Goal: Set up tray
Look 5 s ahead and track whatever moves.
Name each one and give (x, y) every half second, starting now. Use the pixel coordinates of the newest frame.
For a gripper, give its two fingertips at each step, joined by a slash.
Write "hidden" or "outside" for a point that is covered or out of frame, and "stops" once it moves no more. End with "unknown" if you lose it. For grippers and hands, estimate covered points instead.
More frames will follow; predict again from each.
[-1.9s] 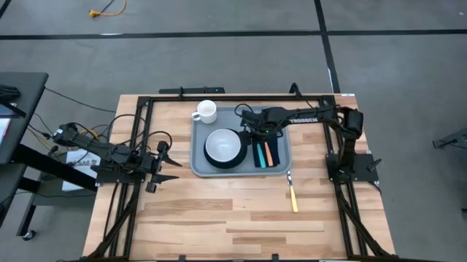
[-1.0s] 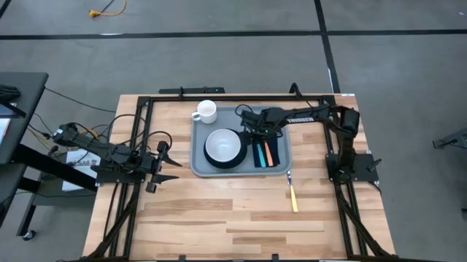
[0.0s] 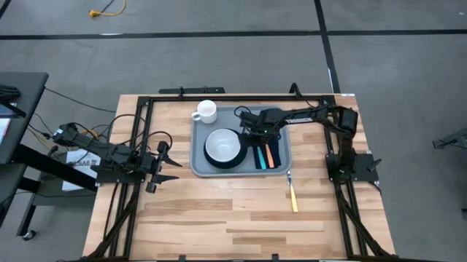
yellow-handled knife: (292, 191) (292, 191) (292, 191) (292, 191) (292, 191) (292, 191) (292, 191) (296, 190) (299, 189) (300, 184) (289, 163)
robot's right gripper: (253, 145)/(258, 144) (262, 144)/(267, 142) (288, 163)/(293, 161) (288, 191)/(293, 189) (291, 190)/(296, 189) (289, 186)/(294, 185) (289, 188)/(294, 187) (294, 189)/(296, 189) (298, 192)/(299, 192) (303, 185)/(304, 185) (295, 170)/(296, 170)

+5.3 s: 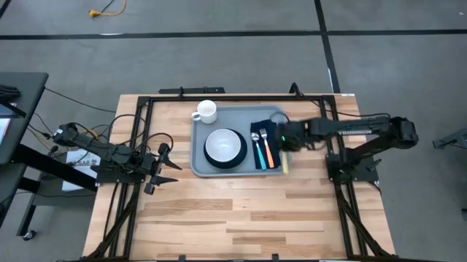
yellow-handled knife: (282, 151) (275, 144) stops
robot's left gripper: (182, 170)/(178, 180) (182, 170)/(178, 180) (182, 170)/(179, 180) (182, 170)/(179, 180) (178, 150)/(178, 160) (177, 148)/(177, 157) (180, 152)/(180, 160) (180, 154)/(179, 163) stops
robot's right gripper: (284, 150)/(285, 150) (273, 144)/(274, 144) (274, 147)/(275, 146) (272, 149)/(277, 148) (267, 145)/(275, 144) (255, 150)/(258, 143) (285, 154)/(283, 144) (293, 168)/(289, 159) (294, 172)/(290, 163) stops

